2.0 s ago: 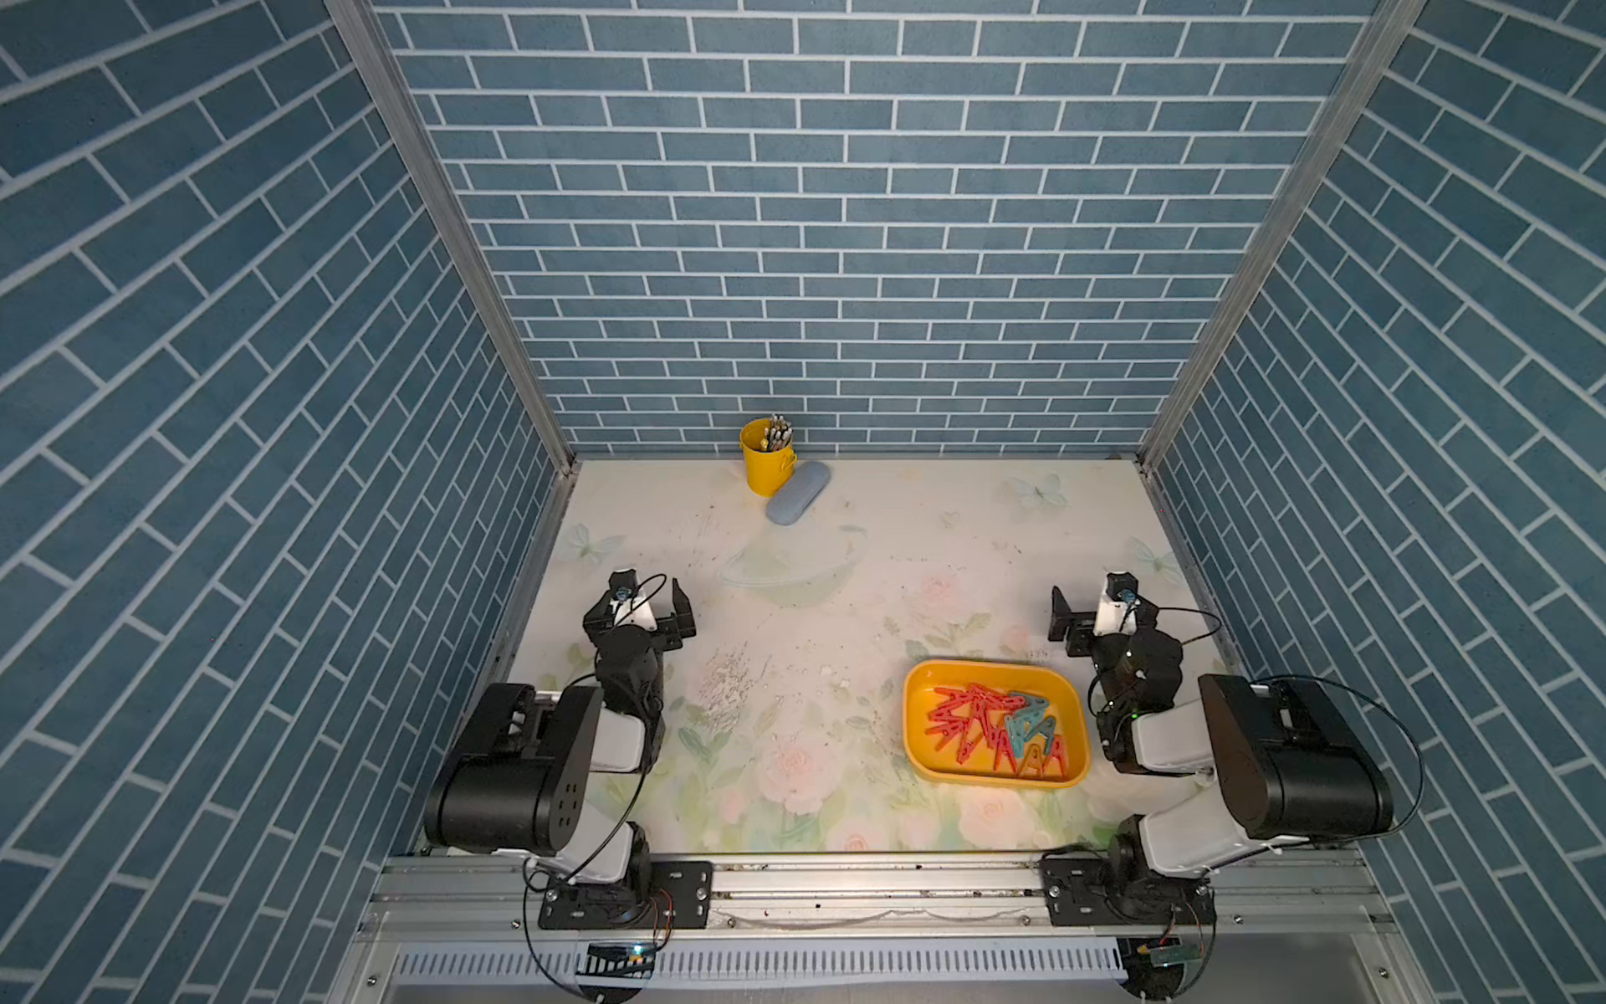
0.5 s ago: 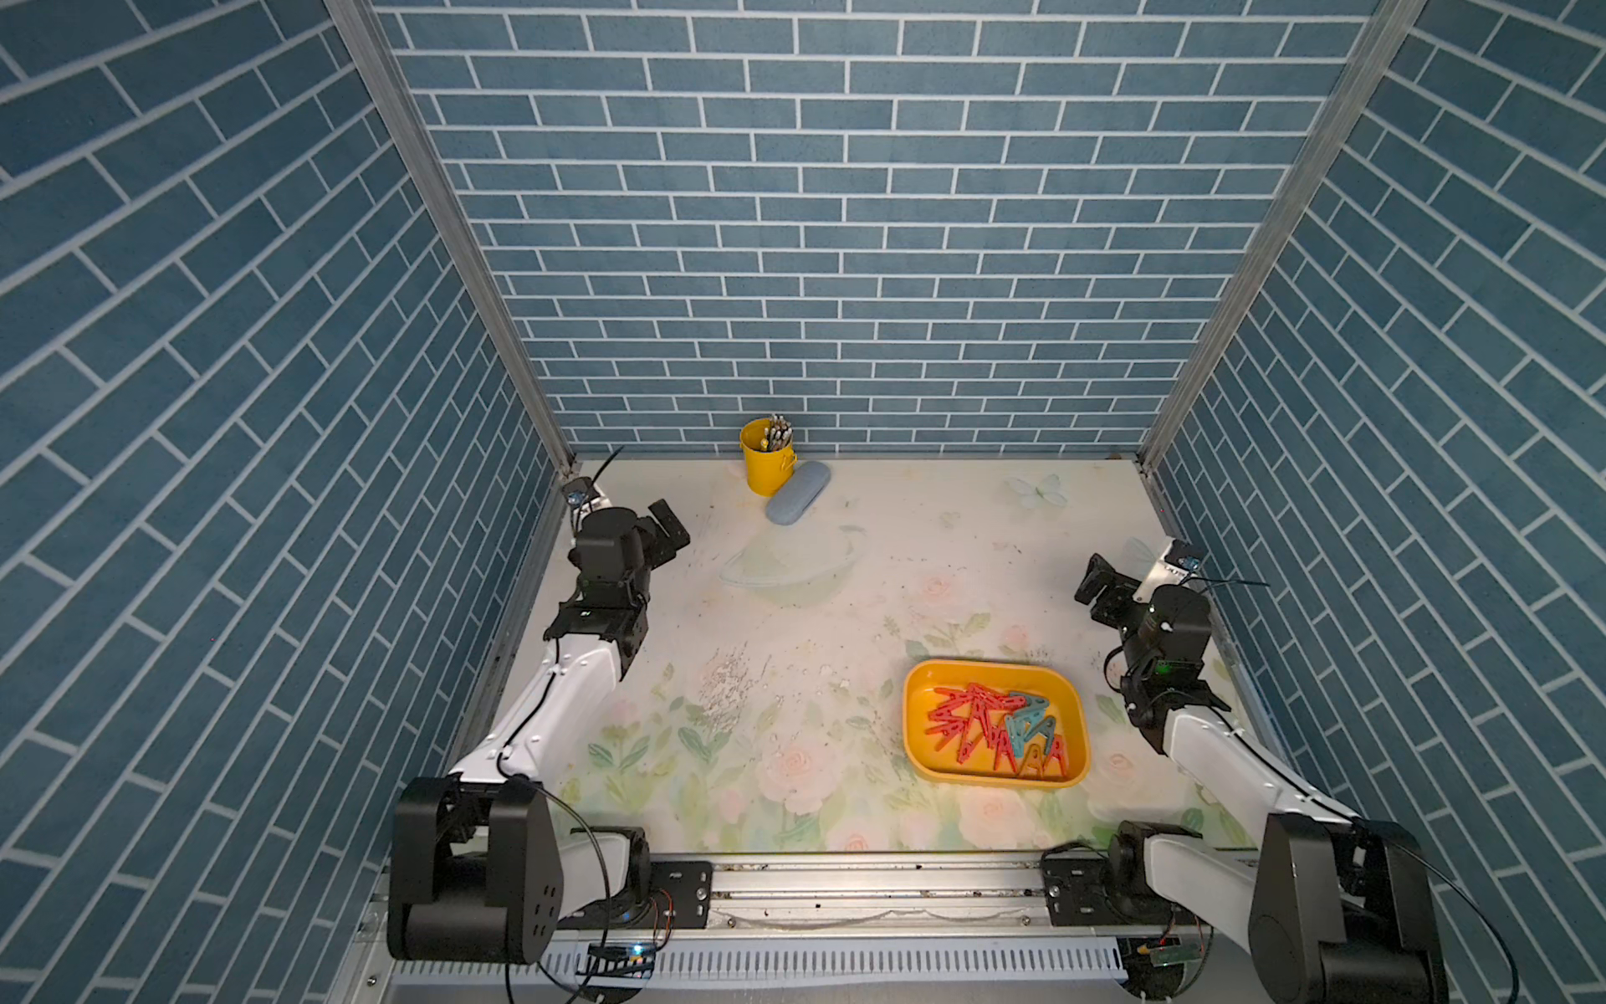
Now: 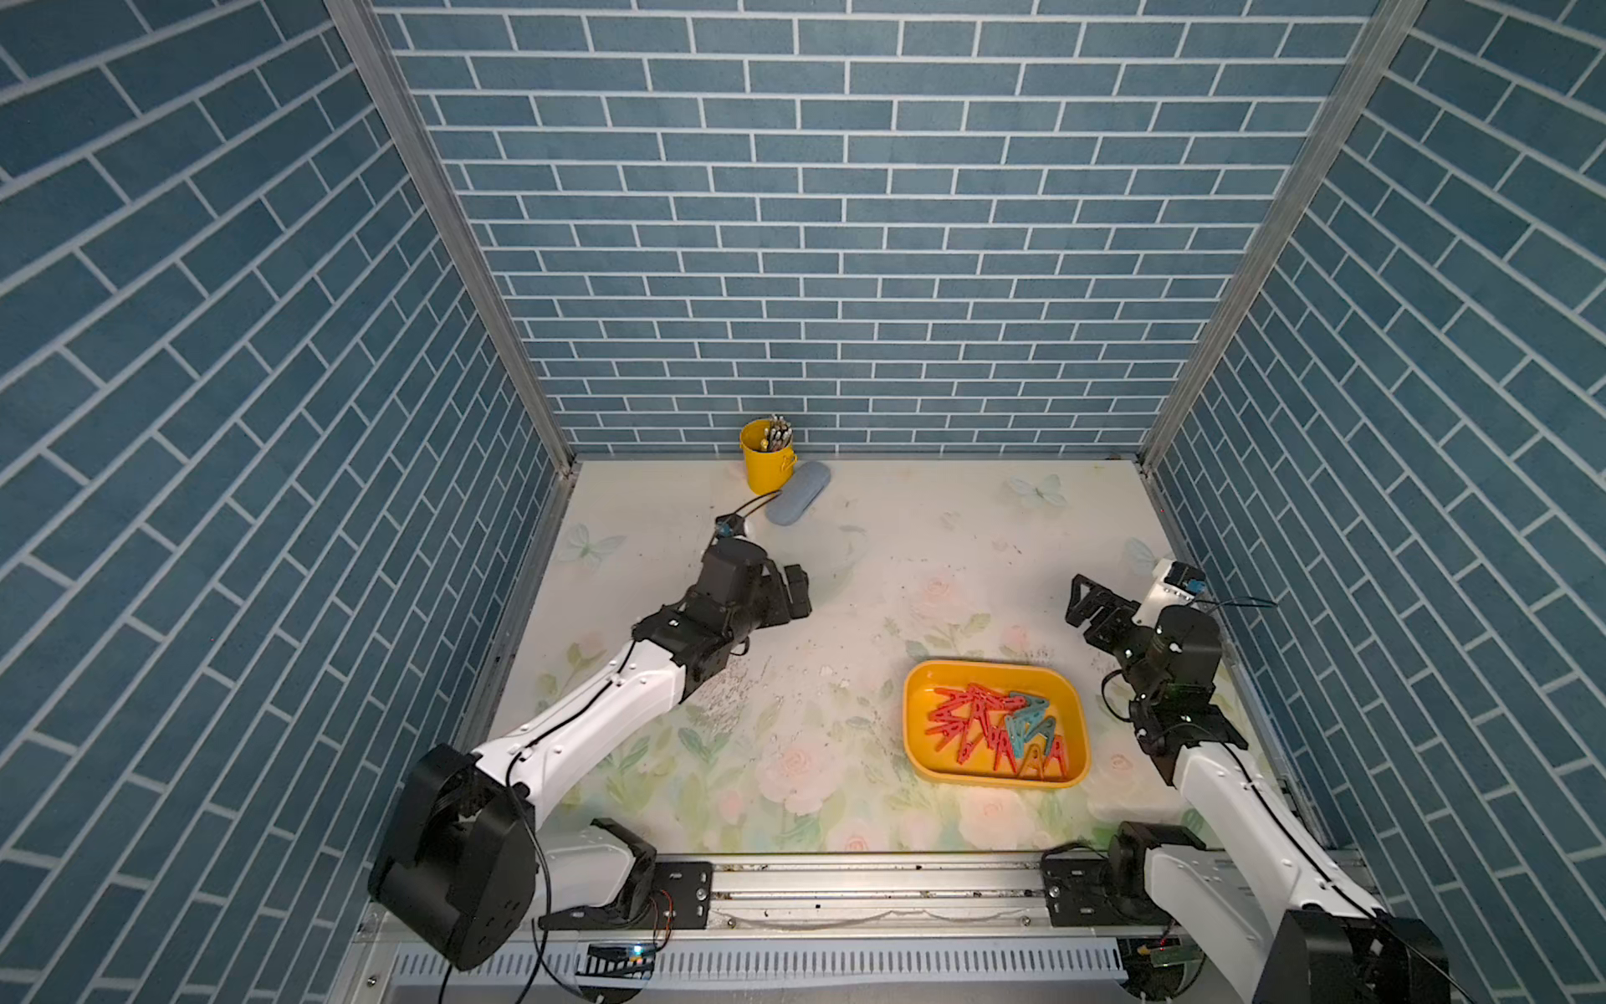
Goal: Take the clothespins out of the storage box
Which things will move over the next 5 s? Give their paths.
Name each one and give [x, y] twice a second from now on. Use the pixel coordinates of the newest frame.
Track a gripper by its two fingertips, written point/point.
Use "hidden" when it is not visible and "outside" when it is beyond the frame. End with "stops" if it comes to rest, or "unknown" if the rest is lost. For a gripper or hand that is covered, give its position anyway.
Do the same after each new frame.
yellow storage box: [994, 723] [994, 723] [976, 723] [974, 723] [974, 723] [969, 718] [956, 707] [944, 695] [876, 628] [857, 594] [853, 587]
grey clothespin: [1036, 725] [1036, 725] [1019, 718] [1016, 718] [1016, 718] [1012, 715] [1000, 709] [989, 703] [916, 636] [899, 602] [896, 595]
red clothespin: [961, 700] [961, 700] hidden [956, 705] [954, 704] [945, 699] [931, 688] [916, 678] [846, 619] [829, 586] [826, 580]
teal clothespin: [1019, 733] [1019, 733] [1001, 728] [999, 728] [999, 728] [993, 726] [980, 721] [966, 715] [899, 646] [884, 610] [881, 602]
red clothespin: [996, 738] [996, 738] [981, 738] [979, 738] [979, 738] [973, 734] [958, 723] [944, 713] [877, 647] [861, 608] [858, 600]
robot's left gripper: [747, 590]/[806, 578] [880, 661]/[919, 665] [899, 698]/[933, 705] [886, 680]/[920, 686] [873, 697]/[906, 704] [859, 692]/[923, 704] [888, 700]/[894, 701] [856, 670]/[862, 670] [781, 620]/[786, 619] [773, 580]/[778, 580] [769, 579]/[803, 577]
robot's right gripper: [1076, 578]/[1127, 604] [1053, 589]/[1106, 612] [1044, 595]/[1098, 615] [1042, 595]/[1096, 615] [1037, 598]/[1091, 618] [1033, 599]/[1087, 619] [1029, 600]/[1083, 619] [1005, 592]/[1060, 606] [947, 585]/[1003, 591] [907, 584]/[964, 584] [894, 565]/[951, 567]

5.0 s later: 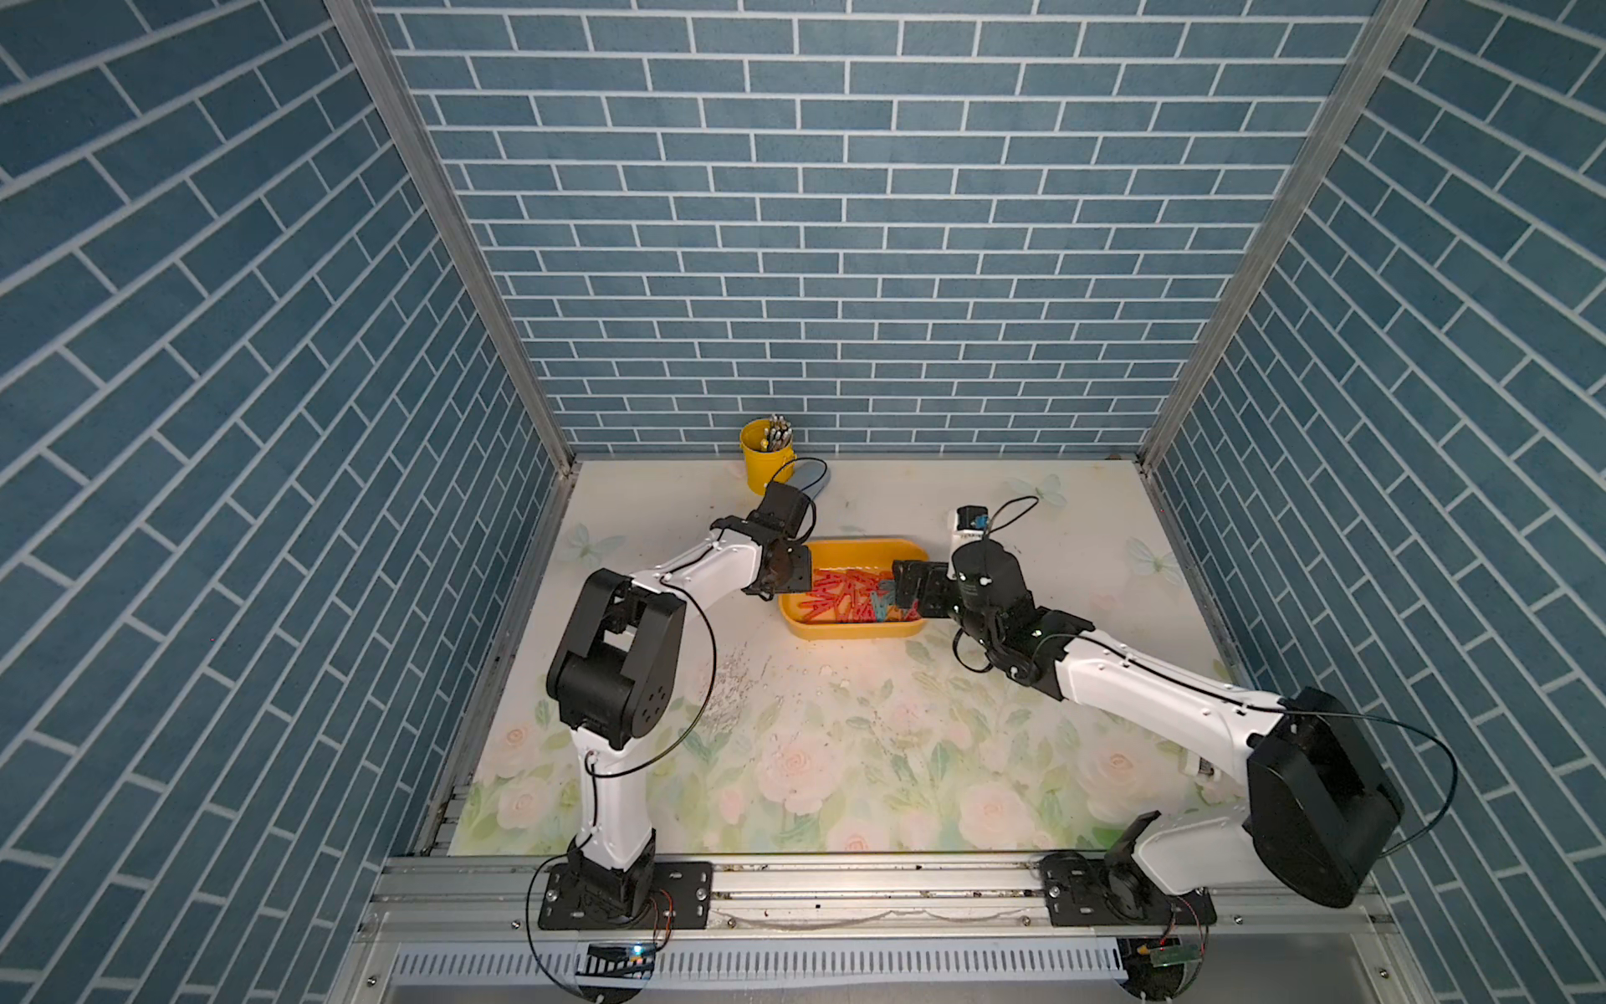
grey clothespin: [896, 595] hidden hidden hidden hidden hidden hidden hidden hidden [916, 705] [916, 705]
robot's left gripper: [769, 579]/[803, 577] [748, 555]/[807, 544] [744, 561]/[802, 546] [743, 565]/[802, 551] [740, 565]/[799, 550] [744, 569]/[802, 555] [741, 573]/[800, 559] [738, 577]/[797, 564] [738, 578]/[798, 564] [766, 584]/[827, 575] [796, 574]/[855, 571]
robot's right gripper: [894, 565]/[951, 567] [878, 562]/[904, 565] [878, 584]/[902, 589] [885, 588]/[902, 592] [895, 587]/[898, 588] [902, 569]/[906, 570] [918, 661]/[922, 660] [928, 711]/[931, 710] [921, 715]/[934, 712] [887, 686]/[944, 674] [902, 628]/[964, 623]

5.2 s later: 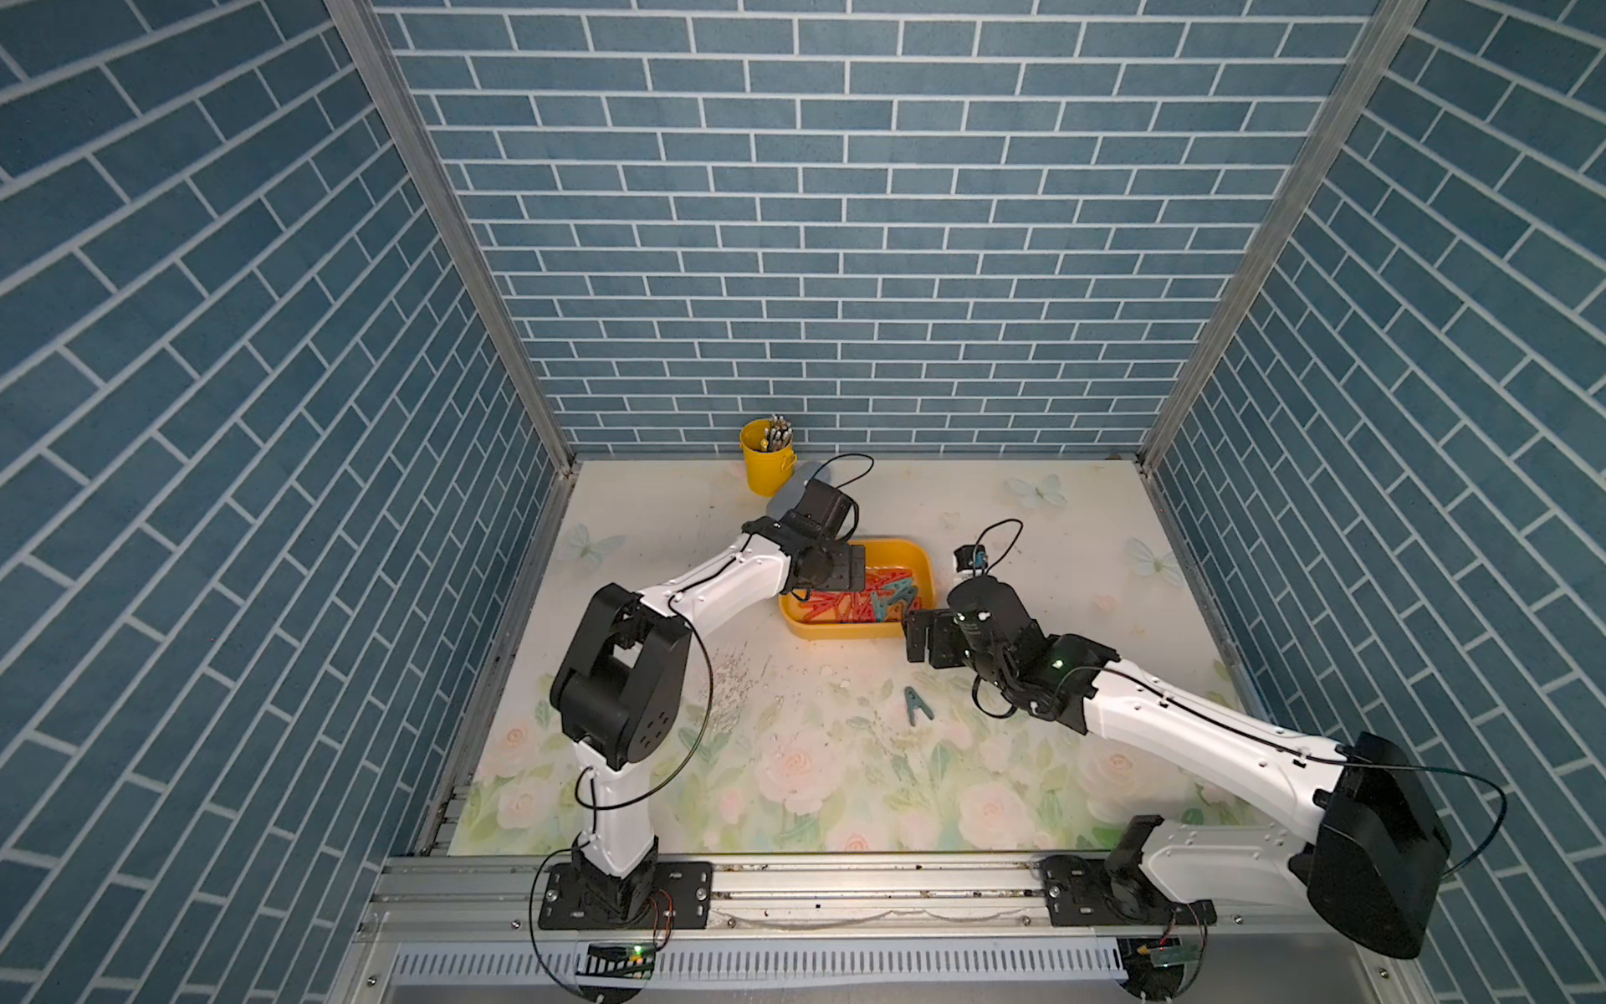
robot's left gripper: [801, 572]/[856, 572] [804, 575]/[842, 565] [818, 570]/[834, 560] [817, 567]/[829, 560] [823, 564]/[824, 563] [817, 561]/[822, 558] [818, 574]/[827, 569] [820, 571]/[830, 565] [819, 570]/[829, 564] [825, 570]/[828, 569] [824, 556]/[826, 554]

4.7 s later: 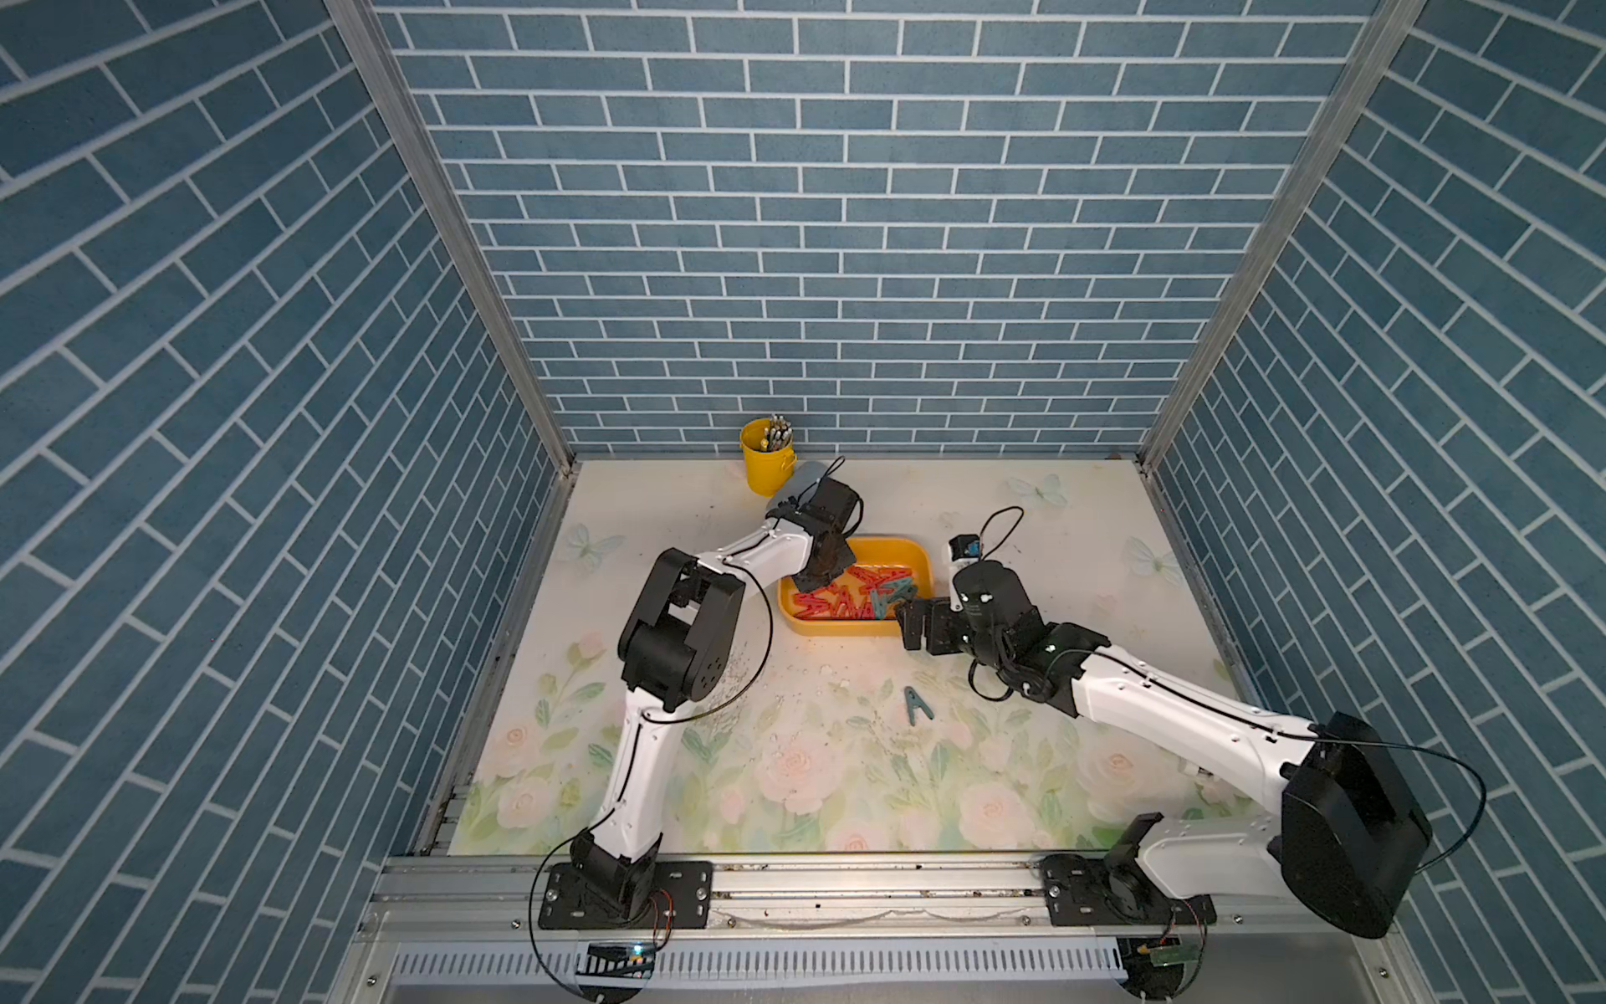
red clothespin: [823, 585] [810, 592] [823, 660] [852, 707] [862, 719] stops
robot's left gripper: [824, 570]/[827, 568] [822, 546]/[825, 545] [824, 642]/[827, 642] [856, 692]/[859, 692] [870, 708]/[883, 710] [846, 659]/[895, 662] [779, 590]/[840, 576] [751, 585]/[810, 567] stops
robot's right gripper: [898, 609]/[956, 605] [892, 607]/[949, 602] [892, 616]/[948, 611] [909, 639]/[966, 637] [921, 649]/[978, 649] [913, 636]/[970, 636] [886, 587]/[916, 583] [871, 582]/[891, 578] [869, 596]/[886, 593] [870, 592]/[873, 592] [873, 572]/[876, 571]

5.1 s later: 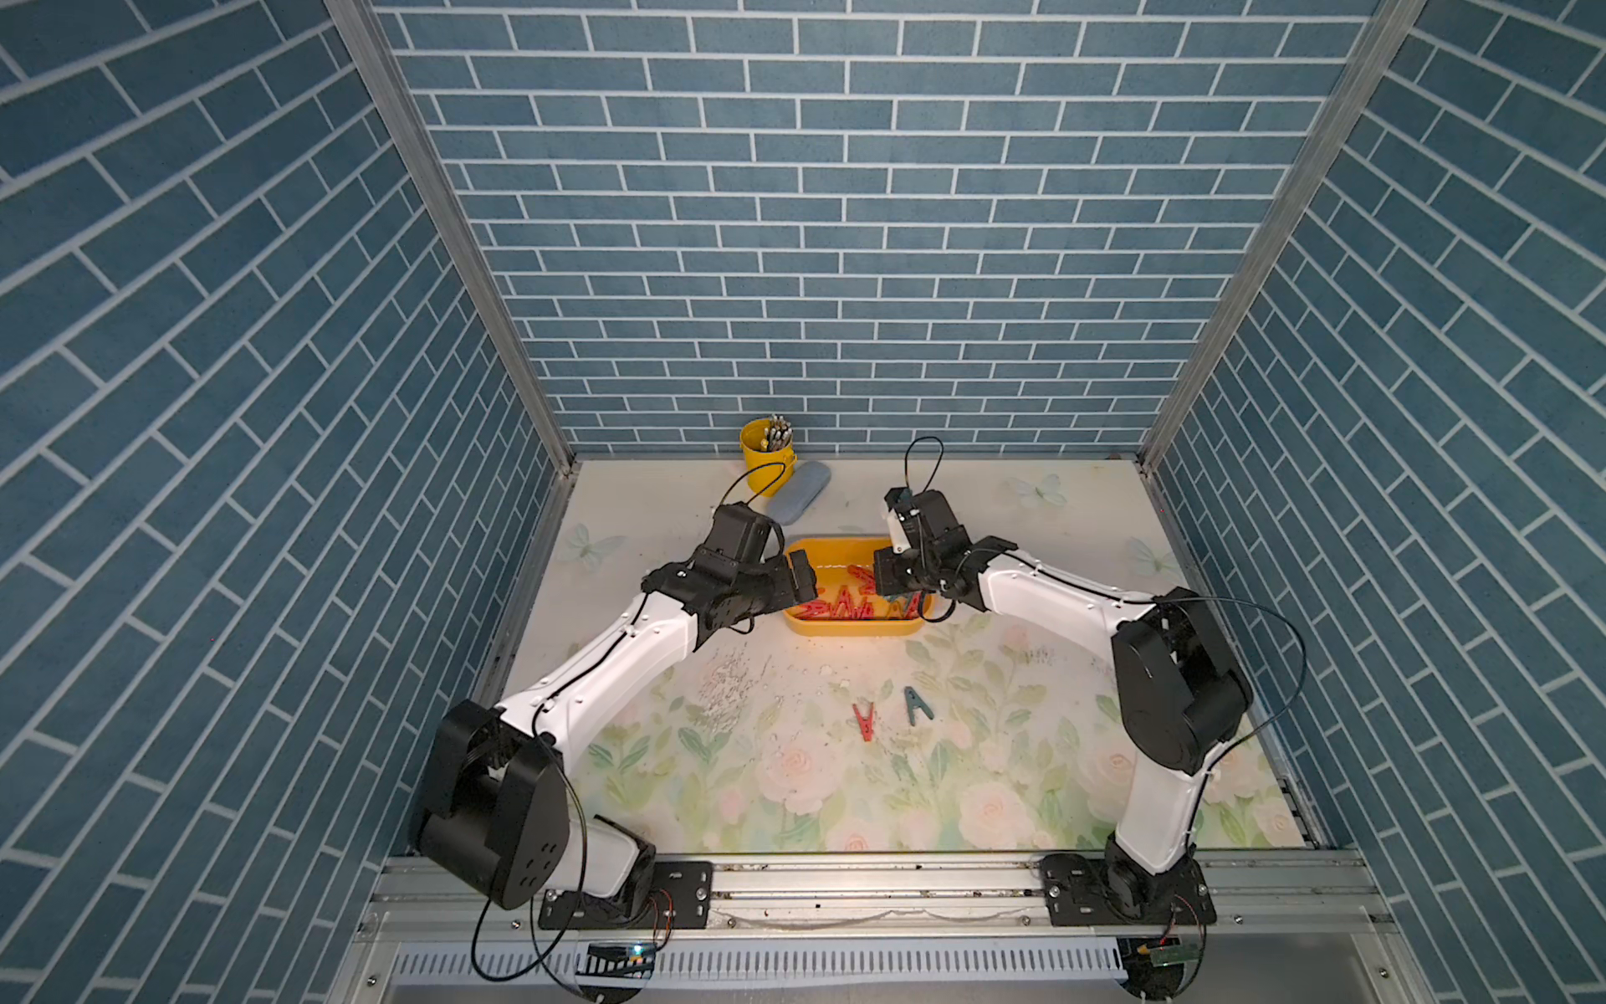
robot's left gripper: [757, 595]/[814, 577] [761, 604]/[818, 586] [758, 610]/[815, 593] [756, 613]/[813, 596] [764, 616]/[820, 600] [798, 590]/[855, 577] [816, 575]/[873, 565] [824, 577]/[877, 574] [806, 575]/[854, 576] [825, 581]/[864, 581] [842, 584]/[859, 584]
robot's right gripper: [875, 569]/[878, 568] [882, 623]/[885, 623] [879, 683]/[882, 683] [879, 705]/[887, 703] [872, 690]/[896, 686] [878, 625]/[939, 621] [916, 592]/[976, 594] stops

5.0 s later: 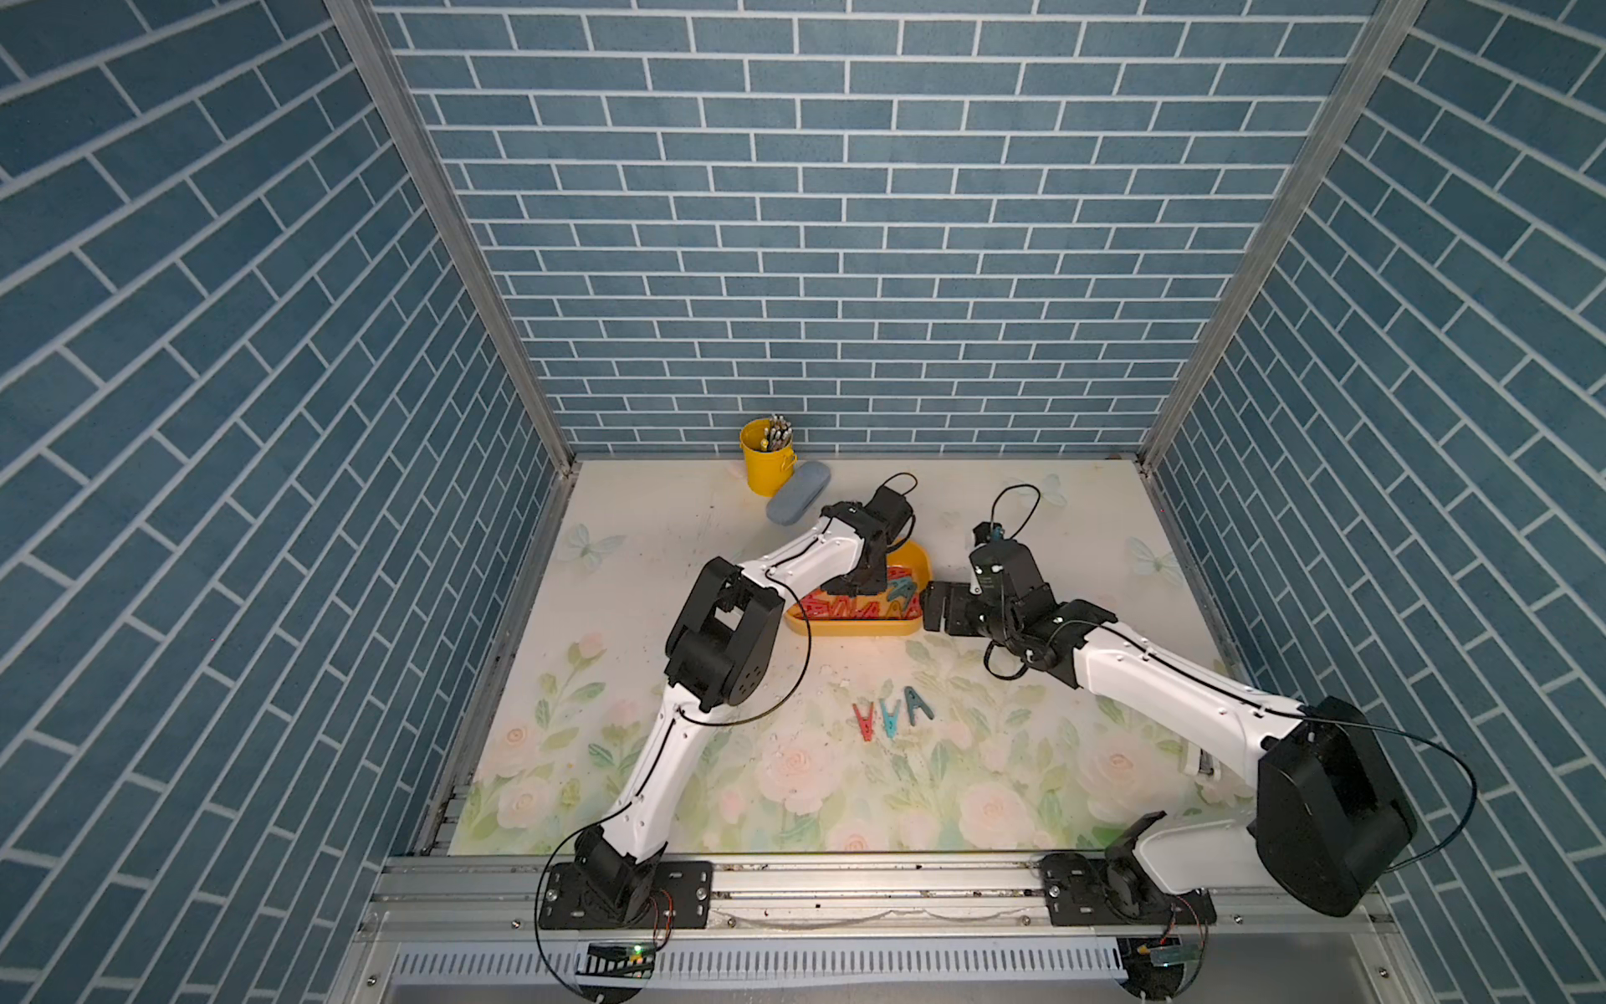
red clothespin: [858, 600] [856, 595] [838, 572] hidden hidden hidden [843, 718] stops
robot's left gripper: [840, 585]/[859, 586] [846, 580]/[851, 580] [837, 557]/[843, 557] [816, 625]/[822, 625] [819, 707]/[824, 708] [826, 729]/[838, 732] [807, 693]/[854, 700] [752, 628]/[816, 619] [739, 613]/[801, 597] stops
robot's right gripper: [922, 597]/[981, 600] [922, 597]/[979, 600] [912, 594]/[968, 596] [888, 615]/[943, 613] [882, 636]/[939, 633] [887, 634]/[944, 633] [887, 623]/[940, 622] [868, 577]/[899, 573] [856, 568]/[881, 561] [864, 573]/[877, 568] [869, 571]/[876, 568]

